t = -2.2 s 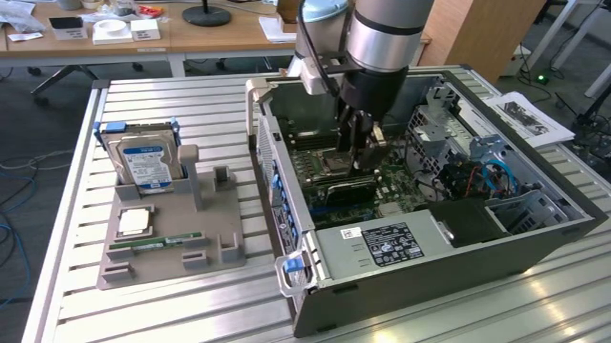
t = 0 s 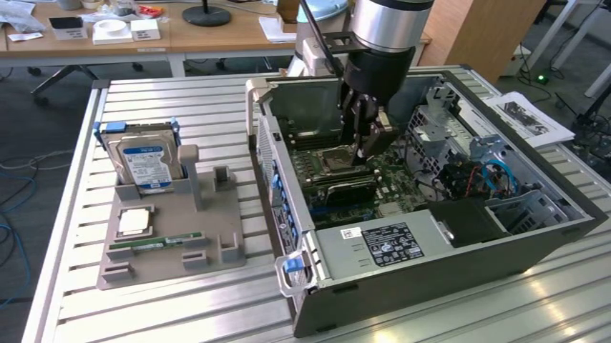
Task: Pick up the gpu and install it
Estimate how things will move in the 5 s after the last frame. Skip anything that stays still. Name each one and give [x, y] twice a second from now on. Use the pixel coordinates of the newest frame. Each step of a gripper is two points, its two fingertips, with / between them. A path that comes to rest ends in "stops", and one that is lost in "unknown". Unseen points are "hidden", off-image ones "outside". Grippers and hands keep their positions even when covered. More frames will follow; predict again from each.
gripper: [346, 141]/[357, 163] [346, 142]/[356, 162] [348, 148]/[353, 157] [350, 152]/[351, 153] [351, 152]/[351, 153] [351, 152]/[351, 153] [350, 155]/[350, 155] stops

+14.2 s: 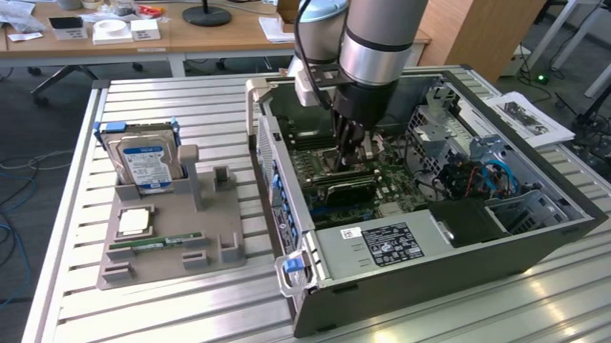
gripper: [341, 169]/[342, 169] [341, 170]/[341, 171] [340, 173]/[340, 173] [340, 173]/[340, 173] [341, 173]/[341, 174] [340, 176]/[341, 176] [341, 177]/[341, 178] stops

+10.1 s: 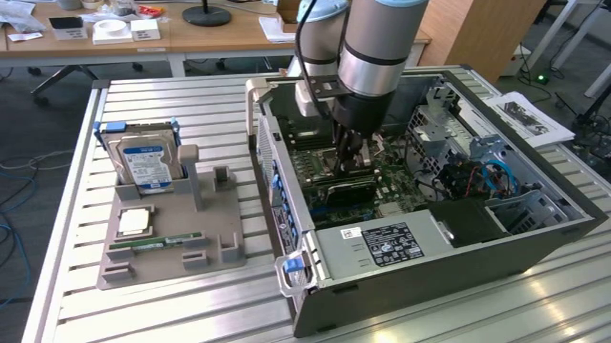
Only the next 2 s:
gripper: [341, 175]/[341, 175] [342, 169]/[342, 169] [344, 162]/[344, 162] [346, 157]/[346, 157] [346, 156]/[346, 156]

